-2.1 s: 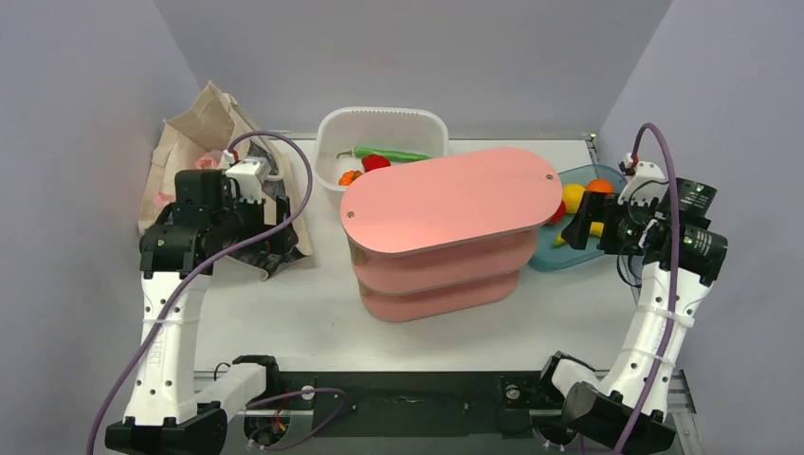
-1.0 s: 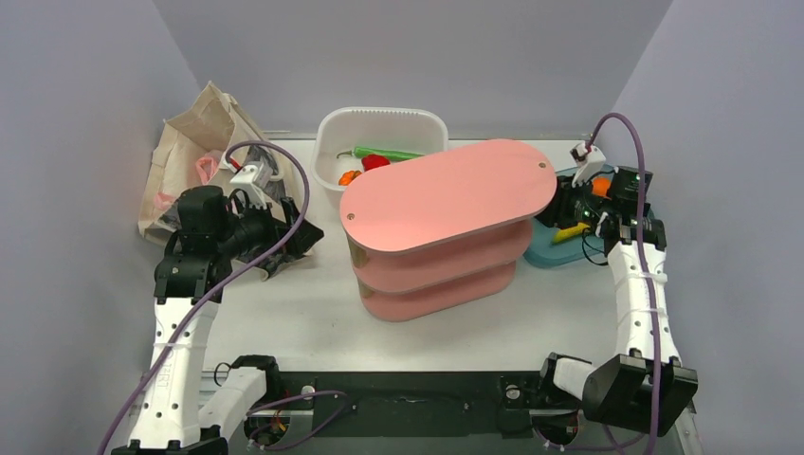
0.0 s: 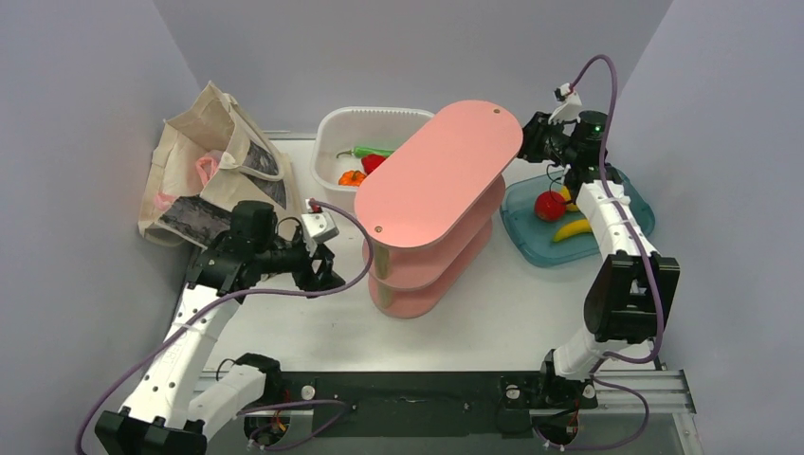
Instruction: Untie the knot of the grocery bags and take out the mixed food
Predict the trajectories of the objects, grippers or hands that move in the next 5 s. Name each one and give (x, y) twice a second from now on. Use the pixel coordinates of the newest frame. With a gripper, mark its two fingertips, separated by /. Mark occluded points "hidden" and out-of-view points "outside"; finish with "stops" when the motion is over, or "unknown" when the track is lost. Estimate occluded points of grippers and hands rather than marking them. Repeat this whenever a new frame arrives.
pink three-tier shelf: (435, 207) (435, 207) (440, 204) (456, 190) (477, 165) (495, 142) (500, 132) stops
robot's left gripper: (334, 256)/(345, 281) (358, 267)/(366, 289) (381, 257)/(385, 268) (400, 247)/(403, 253) (423, 219)/(427, 224) (443, 180)/(448, 183) (378, 168)/(393, 176) (175, 157)/(202, 171) (178, 210)/(195, 230) (250, 234)/(251, 236) (307, 207)/(317, 222)
robot's right gripper: (502, 141)/(508, 141) (540, 141)/(547, 142) (539, 167)/(547, 167) (551, 173)/(559, 173) (559, 176)/(567, 176) (562, 186)/(571, 186) (557, 186)/(574, 186) (530, 203)/(562, 196) (525, 212)/(558, 203) stops

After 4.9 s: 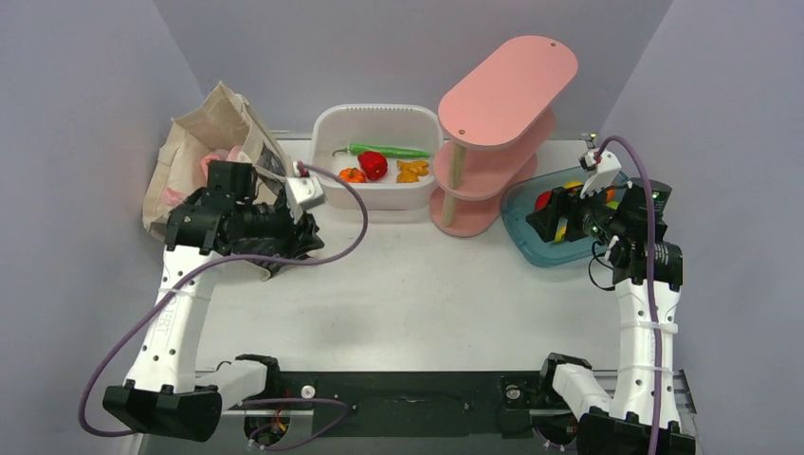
pink plastic grocery bag: (205, 182) (209, 182) (216, 180) (220, 162) (201, 138) (171, 86) (319, 124) (379, 250) (400, 302) (405, 307) (404, 308)
robot's left gripper: (318, 229)/(323, 242) (192, 140)/(215, 140) (222, 207)/(242, 202) (248, 193)/(250, 192) (193, 120)/(196, 120) (149, 33)/(152, 33) (311, 78)/(313, 79) (402, 233)/(403, 235) (419, 283)/(421, 301) (362, 244)/(365, 267) (347, 256)/(351, 281)
robot's right gripper: (528, 217)/(556, 208) (527, 219)/(555, 211) (528, 222)/(556, 214) (529, 226)/(558, 218) (529, 227)/(557, 219) (529, 227)/(557, 219) (528, 223)/(556, 216) (525, 239)/(553, 231) (525, 258)/(553, 245) (491, 294)/(508, 268) (423, 325)/(431, 288)

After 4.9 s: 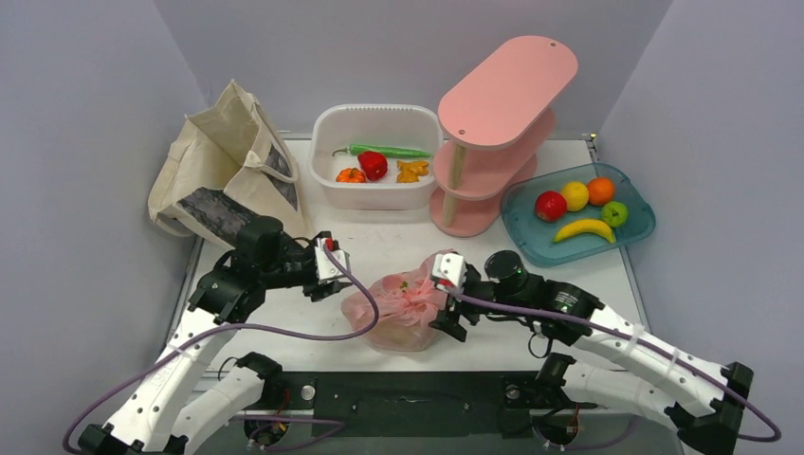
pink plastic grocery bag: (403, 308) (408, 307) (410, 285) (413, 294) (411, 302) (414, 303) (423, 302) (428, 301) (423, 293) (418, 295) (427, 302)
robot's left gripper: (349, 256)/(353, 282) (336, 266)/(341, 292) (346, 260)/(351, 286) (381, 266)/(382, 282) (403, 274)/(406, 288) (402, 292)/(402, 294) (367, 302)/(368, 305) (399, 289)/(401, 309) (385, 284)/(385, 286) (363, 291)/(364, 293) (352, 273)/(356, 292)
robot's right gripper: (429, 323)/(438, 285) (434, 307)/(435, 303) (435, 259)/(436, 255) (435, 270)/(435, 267) (439, 281)/(439, 278) (441, 282)/(441, 279) (454, 282)/(455, 279) (454, 282)/(455, 279) (462, 277)/(463, 275) (471, 266)/(472, 263) (471, 264)/(481, 238)

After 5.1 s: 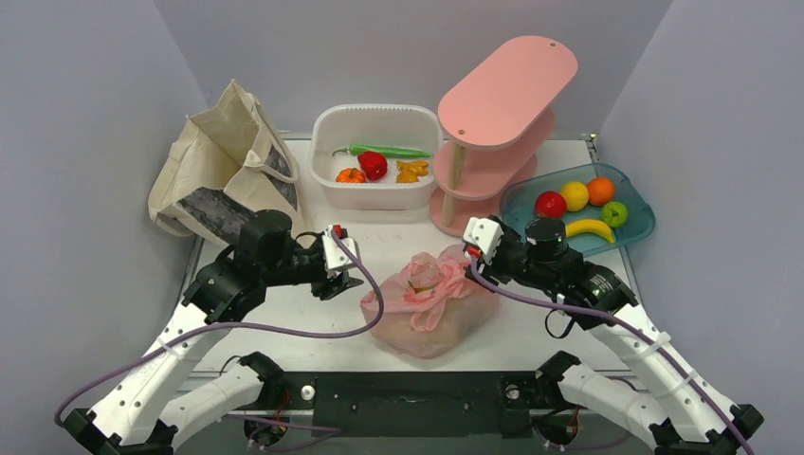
robot's left gripper: (359, 259)/(364, 280) (387, 283)/(386, 305) (420, 308)/(414, 334) (433, 305)/(428, 330) (385, 298)/(385, 314) (418, 279)/(416, 308) (370, 319)/(367, 329) (342, 318)/(338, 338) (333, 295)/(332, 320) (401, 247)/(405, 277) (434, 262)/(436, 282)
robot's right gripper: (465, 267)/(476, 238) (465, 295)/(470, 263) (481, 309)/(483, 285) (475, 289)/(475, 286) (476, 282)/(478, 279) (471, 280)/(473, 277) (478, 266)/(480, 264) (490, 259)/(492, 257) (485, 251)/(487, 249) (470, 240)/(472, 238) (469, 250)/(471, 248)

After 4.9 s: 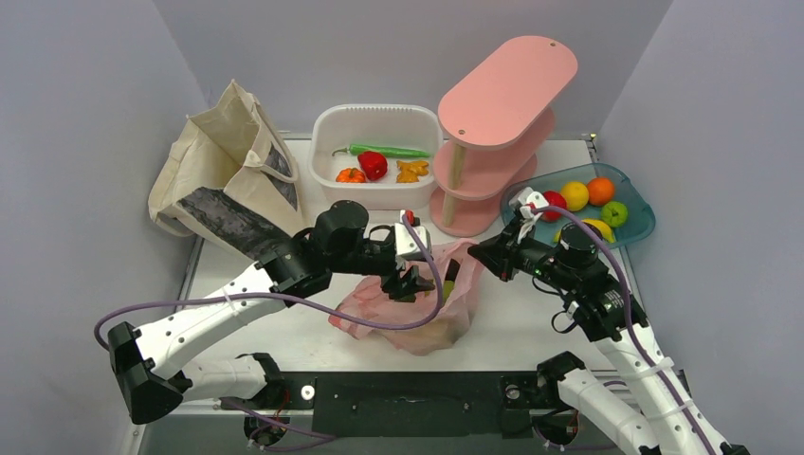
pink plastic grocery bag: (416, 300) (416, 303) (417, 303) (417, 303) (420, 304) (422, 305) (422, 304) (422, 305) (422, 307) (427, 302) (438, 274)
robot's left gripper: (433, 261)/(436, 285) (411, 276)/(406, 309) (432, 278)/(426, 308) (438, 249)/(439, 259) (421, 270)/(415, 291) (442, 259)/(442, 280) (443, 215)/(448, 230) (392, 229)/(402, 253) (371, 268)/(376, 292) (396, 296)/(397, 322) (361, 308)/(361, 310)
robot's right gripper: (468, 249)/(470, 247) (472, 255)/(474, 252) (470, 258)/(471, 255) (469, 260)/(471, 258) (470, 266)/(471, 263) (470, 269)/(472, 266) (473, 272)/(475, 270) (472, 283)/(489, 242) (463, 288)/(457, 262) (457, 254)/(457, 250) (493, 212)/(495, 211)

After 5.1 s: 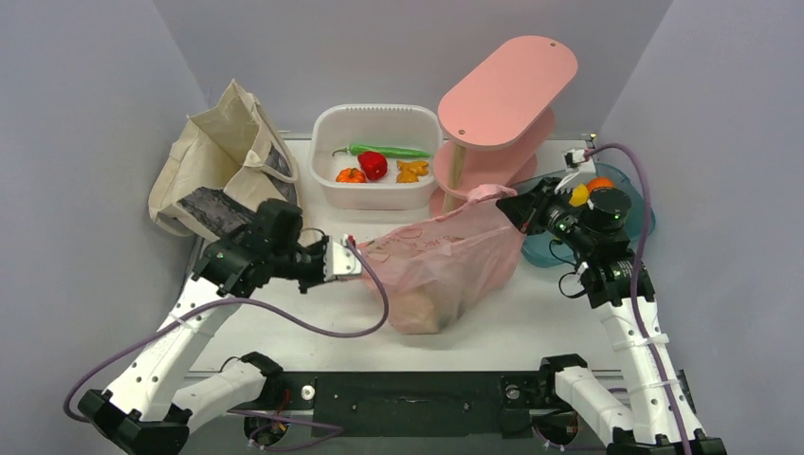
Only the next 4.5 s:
pink plastic grocery bag: (442, 264) (437, 285) (437, 284) (437, 284) (435, 284) (431, 273) (424, 264) (405, 289) (403, 281) (407, 287)
robot's left gripper: (344, 275)/(345, 277) (316, 294)/(315, 297) (344, 259)/(356, 267) (342, 277)/(359, 271) (348, 275)/(364, 267) (347, 273)/(349, 273) (304, 199)/(306, 200) (308, 245)/(309, 246) (302, 206)/(317, 219) (340, 232)/(346, 247)
robot's right gripper: (498, 201)/(500, 201) (497, 254)/(503, 256) (496, 239)/(527, 221) (473, 270)/(490, 228) (464, 292)/(466, 244) (467, 232)/(469, 228) (542, 196)/(545, 194) (507, 256)/(510, 255) (489, 223)/(524, 195) (440, 247)/(444, 228)

